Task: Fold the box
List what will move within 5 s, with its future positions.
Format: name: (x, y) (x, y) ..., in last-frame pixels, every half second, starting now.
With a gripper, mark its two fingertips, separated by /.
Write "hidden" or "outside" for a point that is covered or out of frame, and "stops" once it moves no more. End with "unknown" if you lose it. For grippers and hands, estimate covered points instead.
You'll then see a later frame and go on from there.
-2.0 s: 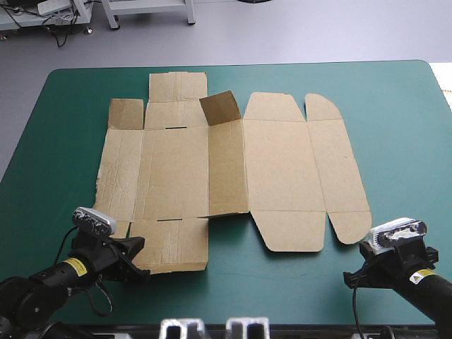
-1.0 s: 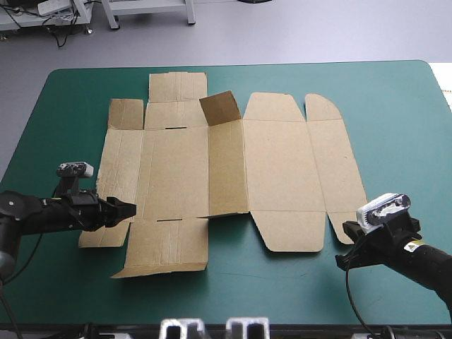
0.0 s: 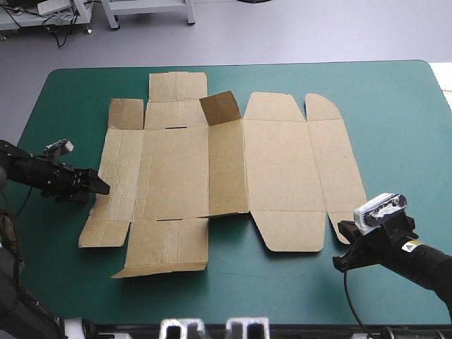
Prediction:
brown cardboard box: (223, 172) (241, 168) (246, 166) (248, 166) (248, 163) (245, 152) (254, 163) (246, 181) (238, 198) (230, 207) (229, 205)
left gripper: (109, 190)/(97, 198) (136, 189)/(122, 195) (148, 178)/(134, 189) (149, 180)/(141, 187) (147, 177)/(145, 181) (150, 139)/(148, 142) (166, 109)/(164, 111) (180, 113)/(178, 115) (194, 117)/(193, 119) (198, 117)/(198, 121) (198, 116)/(197, 119)
right gripper: (338, 227)/(340, 222) (338, 227)/(340, 222) (336, 231)/(337, 227) (335, 232)/(337, 228) (336, 230)/(337, 226) (339, 212)/(341, 208) (344, 178)/(345, 173) (348, 141)/(348, 136) (351, 104)/(352, 99) (348, 88)/(348, 83) (335, 95)/(335, 91)

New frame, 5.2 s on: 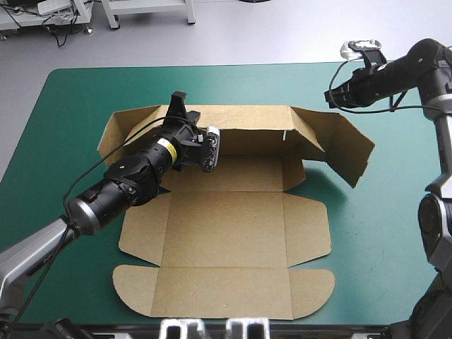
brown cardboard box: (228, 205) (224, 207) (219, 208) (217, 209) (216, 210) (216, 211) (216, 211) (217, 211) (217, 212) (219, 216) (220, 222)
left gripper: (198, 115)/(197, 119) (199, 116)/(197, 119) (199, 116)/(198, 120) (199, 117)/(198, 120) (200, 117)/(198, 121) (201, 120)/(199, 124) (203, 124)/(201, 128) (204, 127)/(202, 131) (205, 128)/(203, 132) (209, 130)/(206, 138) (214, 127)/(208, 148)
right gripper: (329, 99)/(329, 95) (318, 113)/(318, 109) (308, 127)/(307, 123) (302, 145)/(301, 141) (297, 156)/(297, 152) (295, 164)/(297, 157) (295, 173)/(302, 162) (287, 182)/(299, 169) (275, 178)/(292, 166) (279, 163)/(293, 156) (284, 162)/(289, 158)

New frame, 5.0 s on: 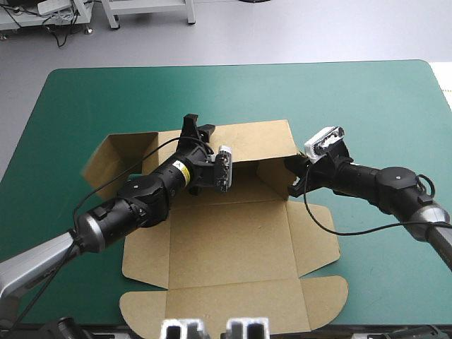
brown cardboard box: (220, 222) (235, 231) (256, 225) (265, 227) (273, 227) (278, 220) (270, 208) (270, 208) (277, 189) (285, 170) (293, 150)
left gripper: (214, 127)/(208, 148) (218, 149)/(215, 173) (216, 145)/(224, 164) (164, 134)/(166, 147) (118, 125)/(115, 133) (102, 128)/(100, 133) (100, 131)/(98, 137) (97, 138)/(95, 143) (98, 134)/(96, 138) (100, 130)/(98, 134) (101, 126)/(100, 130)
right gripper: (285, 162)/(289, 158) (284, 162)/(288, 158) (299, 149)/(303, 145) (315, 150)/(320, 146) (327, 146)/(332, 143) (314, 123)/(320, 121) (299, 117)/(308, 113) (302, 130)/(316, 123) (313, 111)/(324, 106) (324, 93)/(333, 89) (334, 74)/(341, 71)

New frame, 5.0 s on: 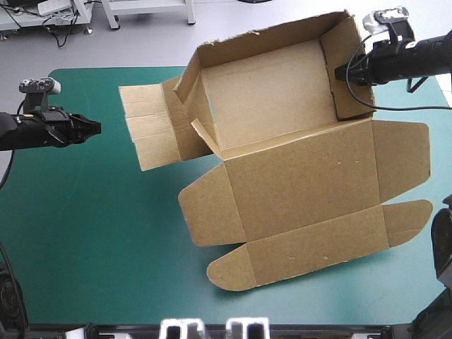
brown cardboard box: (293, 150) (296, 151) (299, 152) (296, 152) (281, 151) (273, 152) (274, 152) (271, 151) (256, 155) (247, 169) (249, 188)
left gripper: (101, 126)/(100, 130) (129, 117)/(129, 121) (158, 109)/(158, 113) (178, 103)/(178, 108) (181, 104)/(181, 109) (187, 109)/(187, 113) (200, 116)/(200, 120) (203, 111)/(203, 115) (193, 102)/(188, 107) (188, 113)/(172, 116) (189, 131)/(174, 131)
right gripper: (335, 73)/(341, 71) (332, 73)/(338, 70) (329, 73)/(336, 70) (321, 74)/(327, 71) (302, 78)/(308, 75) (290, 79)/(296, 76) (289, 78)/(296, 76) (289, 79)/(295, 76) (282, 84)/(288, 81) (274, 100)/(281, 98) (280, 117)/(286, 115)

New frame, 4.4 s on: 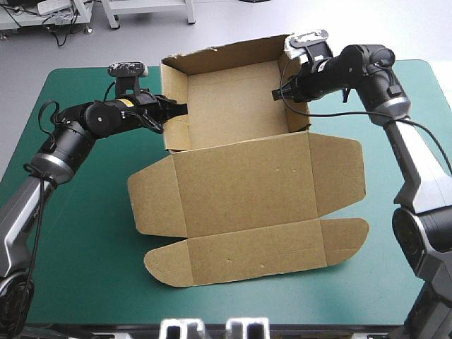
brown cardboard box: (246, 164) (248, 183) (250, 202) (251, 217) (250, 220) (250, 220) (250, 220) (250, 220) (249, 221) (278, 208) (318, 192)
left gripper: (187, 108)/(171, 111) (189, 125)/(173, 127) (191, 143)/(176, 143) (192, 158)/(178, 156) (191, 158)/(176, 156) (178, 130)/(165, 136) (128, 149)/(120, 156) (107, 214)/(101, 222) (99, 230)/(94, 237) stops
right gripper: (273, 95)/(279, 93) (278, 112)/(285, 110) (284, 129)/(290, 127) (286, 144)/(295, 141) (276, 146)/(297, 140) (279, 137)/(299, 129) (285, 129)/(303, 119) (276, 143)/(297, 135) (277, 151)/(291, 145) (292, 131)/(298, 127) (326, 113)/(332, 110)

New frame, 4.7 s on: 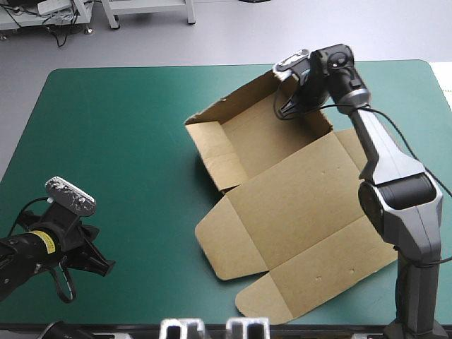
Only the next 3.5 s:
brown cardboard box: (301, 198) (332, 187) (363, 177) (395, 166) stops
left gripper: (98, 230)/(94, 237) (97, 229)/(93, 237) (97, 229)/(93, 237) (96, 229)/(92, 237) (89, 225)/(85, 233) stops
right gripper: (299, 116)/(305, 112) (347, 111)/(354, 108) (394, 106)/(402, 103) (441, 102)/(451, 99) (399, 40)/(408, 32) (334, 82)/(343, 76) (331, 152)/(339, 146) (343, 196)/(349, 190)

